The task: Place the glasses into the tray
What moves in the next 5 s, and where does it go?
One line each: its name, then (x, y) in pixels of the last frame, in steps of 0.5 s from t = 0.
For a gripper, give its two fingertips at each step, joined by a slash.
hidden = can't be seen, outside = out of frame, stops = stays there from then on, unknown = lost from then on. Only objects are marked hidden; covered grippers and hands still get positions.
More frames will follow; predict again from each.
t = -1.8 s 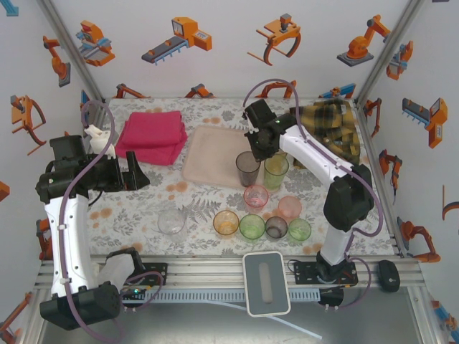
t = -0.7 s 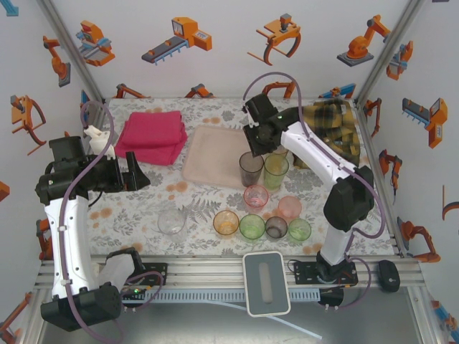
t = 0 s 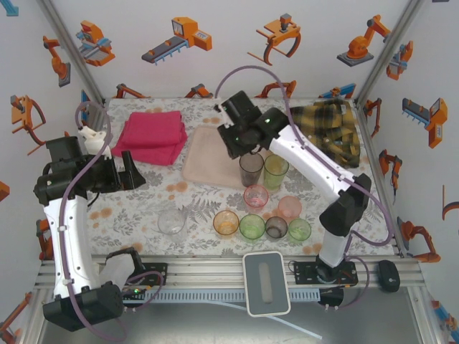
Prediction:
clear glass: (173, 225) (173, 225) (173, 225) (173, 224) (174, 224) (184, 193) (194, 163) (222, 152) (250, 141) stops
robot's right gripper: (232, 156)/(238, 153) (196, 196)/(202, 192) (183, 210)/(188, 205) (178, 213)/(184, 208) (183, 214)/(184, 213) (184, 207)/(184, 207) (205, 154)/(205, 154) (258, 122)/(258, 122) (263, 135)/(263, 135) (263, 137)/(263, 137) (265, 140)/(265, 140)

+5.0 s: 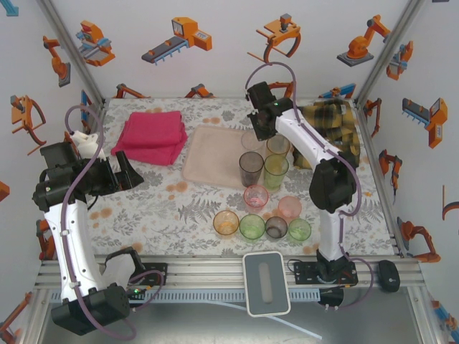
robot's left gripper: (117, 186)/(139, 181) (117, 186)/(139, 181) (117, 186)/(139, 181) (117, 186)/(139, 181) (117, 186)/(139, 181) (120, 183)/(142, 179) (147, 152)/(168, 158) (172, 144)/(189, 150) (183, 151)/(194, 155) (186, 154)/(194, 157) (186, 156)/(193, 159)
robot's right gripper: (265, 140)/(265, 140) (264, 139)/(264, 139) (263, 140)/(263, 140) (263, 141)/(265, 141) (260, 137)/(264, 136) (259, 127)/(264, 126) (275, 116)/(281, 114) (301, 159)/(308, 159) (307, 172)/(313, 172) (306, 177)/(312, 177) (304, 178)/(310, 178)

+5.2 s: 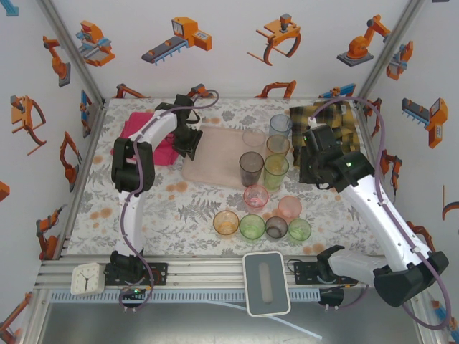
robot's left gripper: (186, 157)/(192, 159) (186, 158)/(190, 160) (186, 159)/(187, 159) (186, 160)/(186, 160) (186, 160)/(186, 160) (186, 160)/(186, 160) (186, 160)/(186, 160) (185, 165)/(185, 165) (184, 166)/(184, 166) (184, 169)/(184, 169) (184, 171)/(184, 171)

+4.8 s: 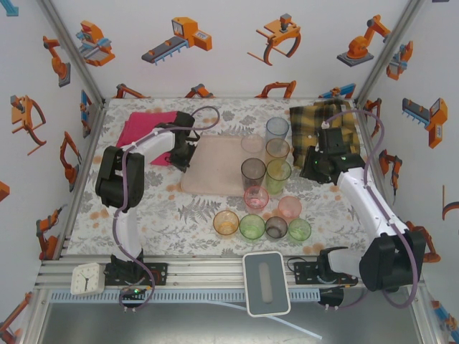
robot's left gripper: (184, 171)/(184, 171) (181, 169)/(185, 171) (176, 149)/(186, 155) (183, 160)/(195, 171) (202, 186)/(212, 199) (211, 191)/(221, 202) (213, 198)/(222, 209) (216, 204)/(222, 213) (218, 209)/(221, 214) stops
robot's right gripper: (303, 176)/(308, 178) (304, 176)/(310, 177) (307, 172)/(313, 174) (315, 181)/(321, 183) (319, 188)/(325, 190) (322, 185)/(328, 187) (327, 187)/(334, 189) (328, 192)/(335, 194) stops

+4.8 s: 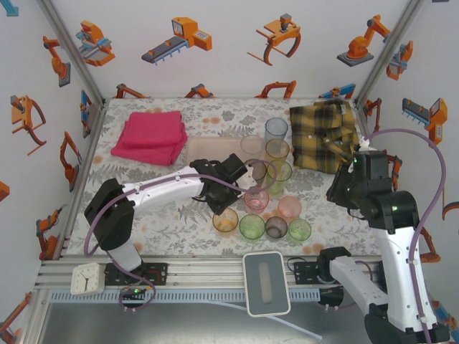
small orange glass: (225, 221) (223, 220) (220, 215) (212, 190) (208, 163) (207, 149) (206, 138) (204, 133) (203, 128) (215, 128) (228, 131)
robot's left gripper: (219, 212)/(219, 212) (218, 211)/(218, 211) (213, 207)/(213, 207) (203, 181)/(203, 182) (201, 157)/(201, 158) (199, 147)/(200, 147) (200, 133)/(200, 133) (193, 128)/(193, 128) (191, 127)/(191, 127) (207, 123)/(207, 123) (221, 128)/(221, 128)
robot's right gripper: (330, 195)/(337, 197) (330, 195)/(337, 197) (329, 194)/(336, 196) (328, 193)/(335, 195) (327, 191)/(334, 193) (325, 190)/(332, 192) (324, 190)/(331, 192) (323, 189)/(330, 191) (322, 189)/(329, 191) (322, 190)/(329, 192) (321, 193)/(328, 195)

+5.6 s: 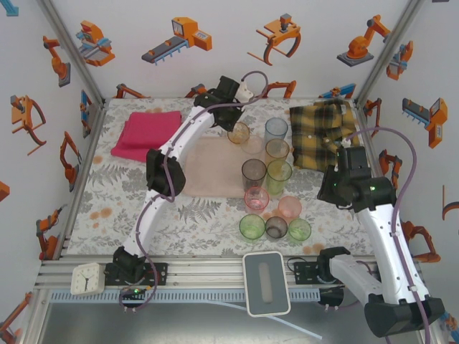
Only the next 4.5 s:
small orange glass: (238, 134) (240, 135) (242, 136) (242, 136) (243, 136) (245, 136) (244, 136) (243, 136) (245, 137) (248, 139)
robot's left gripper: (232, 129)/(232, 129) (234, 131)/(234, 131) (235, 131)/(235, 131) (236, 132)/(236, 132) (236, 132)/(237, 132) (237, 130)/(239, 132) (236, 129)/(239, 132) (236, 130)/(237, 130) (238, 131)/(238, 131) (240, 133)/(242, 134)

